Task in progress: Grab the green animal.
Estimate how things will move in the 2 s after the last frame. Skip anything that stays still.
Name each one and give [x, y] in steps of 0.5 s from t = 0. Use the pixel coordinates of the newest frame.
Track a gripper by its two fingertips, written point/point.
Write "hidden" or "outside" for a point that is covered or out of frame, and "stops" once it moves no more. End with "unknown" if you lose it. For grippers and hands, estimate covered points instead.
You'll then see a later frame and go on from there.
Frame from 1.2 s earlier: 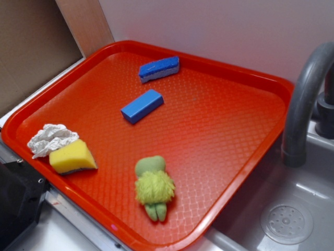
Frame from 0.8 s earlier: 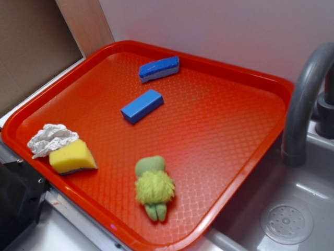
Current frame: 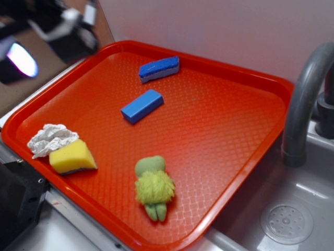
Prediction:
robot's right gripper: [34, 73]/[81, 57] [104, 134]/[154, 127] [128, 172]/[176, 175] [128, 197]/[175, 209] [135, 196]/[177, 206]

